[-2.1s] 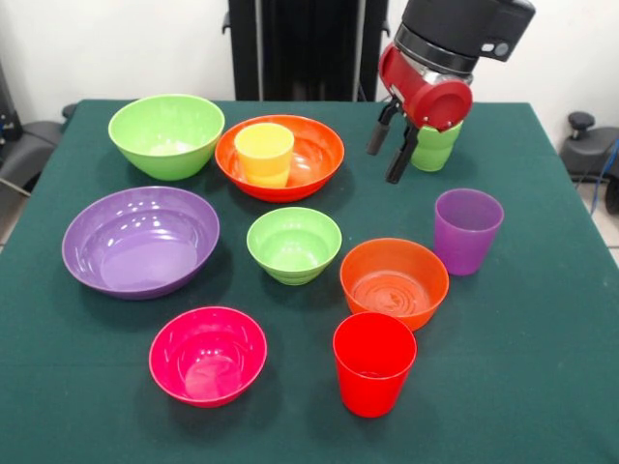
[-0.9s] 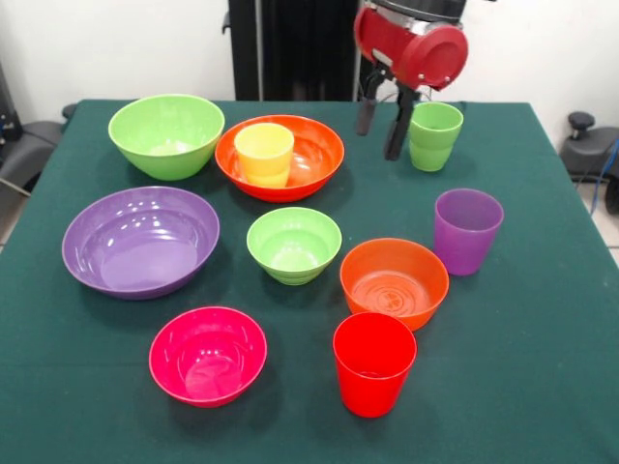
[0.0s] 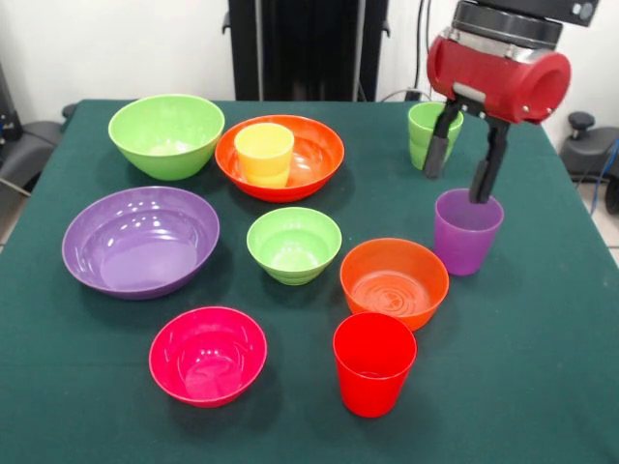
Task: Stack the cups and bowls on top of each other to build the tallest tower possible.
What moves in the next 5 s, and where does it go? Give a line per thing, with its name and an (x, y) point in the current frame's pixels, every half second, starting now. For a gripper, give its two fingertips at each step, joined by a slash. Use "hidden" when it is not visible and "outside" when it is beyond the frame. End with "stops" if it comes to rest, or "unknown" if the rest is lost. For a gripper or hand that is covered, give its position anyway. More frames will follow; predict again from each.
gripper: (470, 200)/(436, 181) (472, 227)/(435, 206) (457, 256)/(421, 231) (467, 272)/(431, 244) (483, 284)/(445, 255) (465, 286)/(429, 257) (451, 289)/(417, 260) (453, 293)/(419, 264) (464, 307)/(428, 279) (452, 310)/(416, 283) (437, 306)/(403, 279)

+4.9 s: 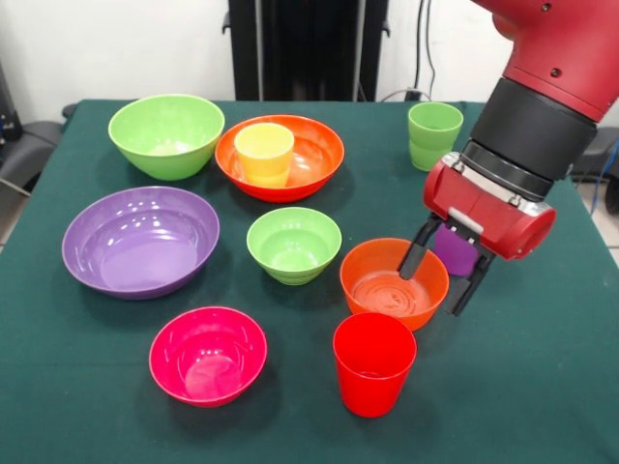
gripper: (444, 309)/(410, 282) (429, 298)/(397, 272) (432, 294)/(400, 268) (453, 296)/(421, 270) (478, 291)/(445, 267) (480, 292)/(447, 269) (475, 291)/(442, 268) (466, 285)/(435, 263) (467, 288)/(436, 266) (462, 304)/(430, 282) (442, 311)/(413, 289)

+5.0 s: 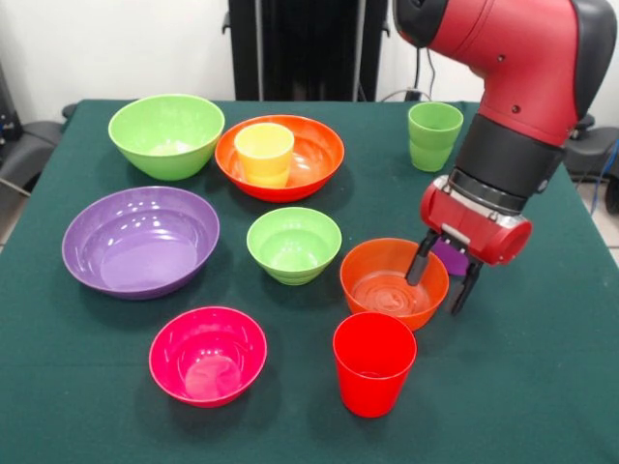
gripper: (444, 310)/(415, 289) (437, 311)/(409, 290) (437, 312)/(409, 291) (433, 320)/(405, 299) stops

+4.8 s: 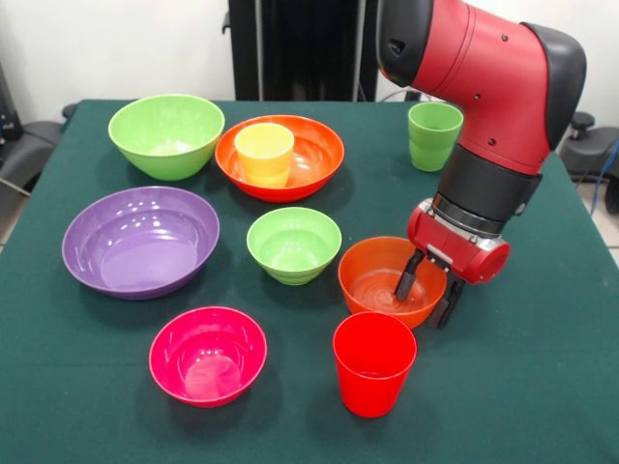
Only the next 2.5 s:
small translucent orange bowl: (392, 282) (385, 279) (381, 276) (382, 275) (391, 263) (400, 225)
gripper: (432, 324)/(405, 303) (431, 324)/(405, 304) (419, 313)/(419, 313) (419, 310)/(419, 310) (422, 297)/(422, 297) (429, 256)/(429, 256)

